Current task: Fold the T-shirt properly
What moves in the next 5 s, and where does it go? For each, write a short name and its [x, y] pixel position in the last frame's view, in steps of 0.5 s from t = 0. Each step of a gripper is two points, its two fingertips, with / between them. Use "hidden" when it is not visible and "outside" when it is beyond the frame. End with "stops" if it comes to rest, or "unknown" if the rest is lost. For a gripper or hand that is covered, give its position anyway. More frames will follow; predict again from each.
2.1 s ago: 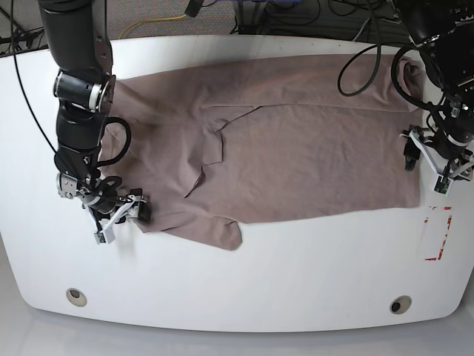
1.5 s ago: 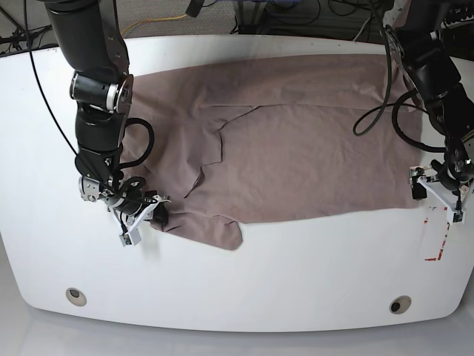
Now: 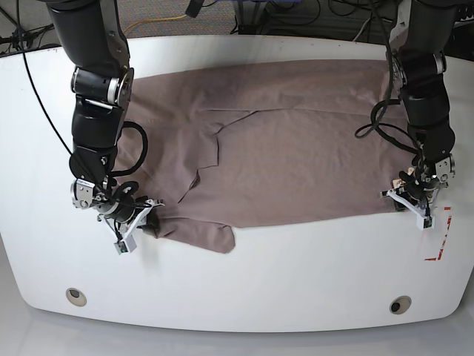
mauve T-shirt: [263, 147] [257, 141] [252, 134] [245, 124] [240, 114] stops
robot's left gripper: [408, 208]/[397, 210] [406, 214]/[405, 214] [401, 213]/[401, 213] [411, 176]/[411, 176] [406, 134]/[406, 134] [412, 123]/[391, 114] [406, 148]/[380, 138] [386, 142]/[361, 133] [385, 138]/[361, 129] stops
robot's right gripper: [155, 229]/[152, 230] [143, 235]/[142, 235] [127, 225]/[125, 225] [103, 183]/[102, 183] [116, 135]/[114, 135] [112, 117]/[84, 118] [124, 150]/[90, 154] [138, 165]/[107, 168] [141, 169]/[139, 169] [116, 167]/[115, 167] [110, 131]/[109, 131]

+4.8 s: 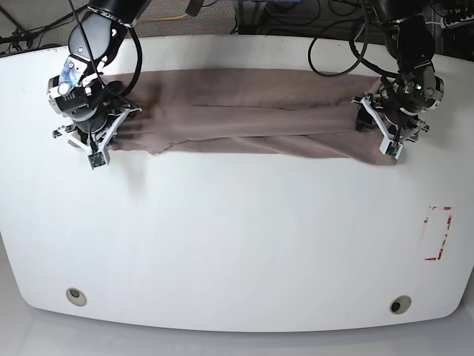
mauve T-shirt: [237, 113] [237, 112] [236, 110] [236, 110] [237, 110] [237, 110] [240, 106] [216, 107] [200, 108] [194, 107] [194, 107]
robot's left gripper: [385, 138]/[361, 129] [385, 138]/[361, 129] [385, 147]/[360, 139] [433, 140]/[402, 138] [420, 126]/[392, 126] [387, 124]/[376, 123] [385, 127]/[383, 127] [294, 125]/[292, 124] [258, 118]/[256, 117] [247, 134]/[235, 121] [249, 151]/[233, 132]
robot's right gripper: [109, 145]/[108, 145] [107, 118]/[90, 121] [103, 112]/[78, 112] [133, 113]/[114, 114] [141, 112]/[123, 112] stops

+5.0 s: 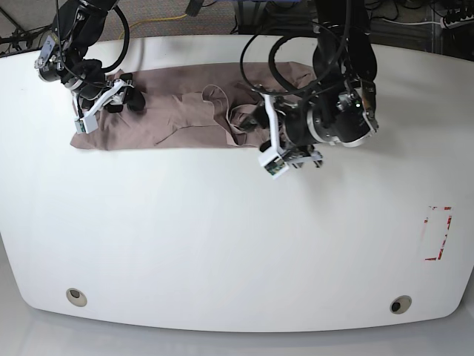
robot's left gripper: [254, 151]/[239, 133] [302, 155]/[283, 139] [276, 132]/[267, 123] [246, 118]/[244, 114] [207, 121]/[203, 92] [229, 162]/[218, 130] [264, 124]/[259, 105] [220, 104]/[221, 85] [219, 131]/[219, 111] [286, 131]/[279, 119] [295, 124]/[288, 115]
robot's right gripper: [139, 111]/[121, 111] [139, 111]/[121, 111] [139, 111]/[121, 111] [139, 111]/[121, 111] [139, 111]/[121, 111] [139, 118]/[121, 118] [139, 121]/[121, 122] [139, 122]/[121, 122] [139, 122]/[121, 123] [138, 129]/[121, 130] [126, 143]/[110, 144]

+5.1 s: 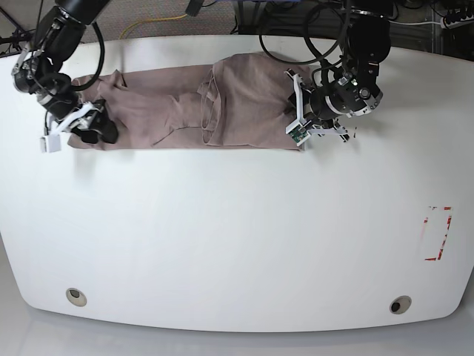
mauve T-shirt: [196, 105] [202, 110] [207, 116] [211, 124] [218, 128] [227, 131] [237, 134] [245, 134] [251, 133] stops
robot's left gripper: [297, 124]/[289, 116] [311, 137]/[303, 130] [314, 140]/[306, 132] [311, 140]/[303, 133] [293, 143]/[285, 137] [287, 142]/[279, 135] [286, 142]/[278, 135] [293, 144]/[284, 138] [351, 169]/[340, 165] [363, 176]/[353, 170] [280, 143]/[272, 134]
robot's right gripper: [114, 144]/[98, 144] [73, 127]/[61, 120] [124, 129]/[111, 123] [120, 141]/[118, 141] [163, 150]/[161, 151] [208, 155]/[206, 156] [243, 161]/[239, 164] [281, 135]/[257, 160] [302, 109]/[281, 139] [255, 147]/[229, 171] [214, 178]/[208, 181]

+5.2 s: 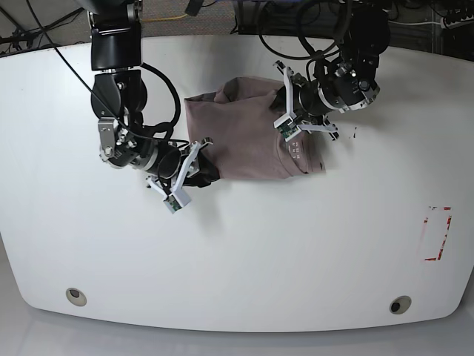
mauve T-shirt: [254, 132] [258, 136] [272, 148] [285, 160] [302, 168] [324, 171] [335, 170] [365, 172] [426, 161] [458, 146] [461, 141]
robot's left gripper: [280, 127]/[272, 117] [292, 134]/[284, 125] [320, 181]/[313, 173] [340, 212]/[332, 204] [327, 173]/[319, 165] [327, 174]/[317, 167] [337, 185]/[317, 178] [349, 175]/[331, 172] [437, 162]/[421, 163] [470, 144]/[455, 142] [432, 182]/[413, 177]
robot's right gripper: [216, 181]/[209, 185] [223, 166]/[217, 171] [252, 128]/[246, 134] [295, 131]/[289, 137] [234, 169]/[227, 174] [285, 132]/[279, 138] [292, 132]/[286, 138] [246, 142]/[239, 147] [230, 142]/[223, 148] [228, 142]/[221, 148] [182, 175]/[174, 180]

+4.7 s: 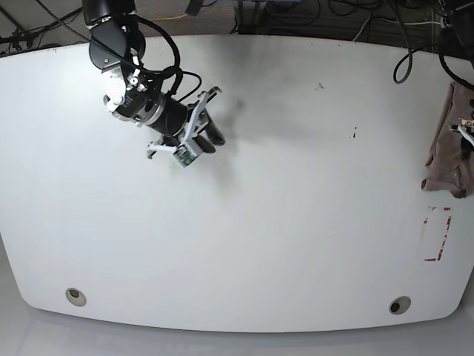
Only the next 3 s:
robot's left gripper: outside/[464, 159] [398, 184]/[378, 180] [358, 131]/[336, 127] [356, 42]/[334, 36] outside outside outside
robot's right gripper: [221, 146]/[214, 152] [158, 182]/[150, 186] [127, 130]/[119, 133] [133, 41]/[125, 42] outside outside [172, 3]/[165, 3]

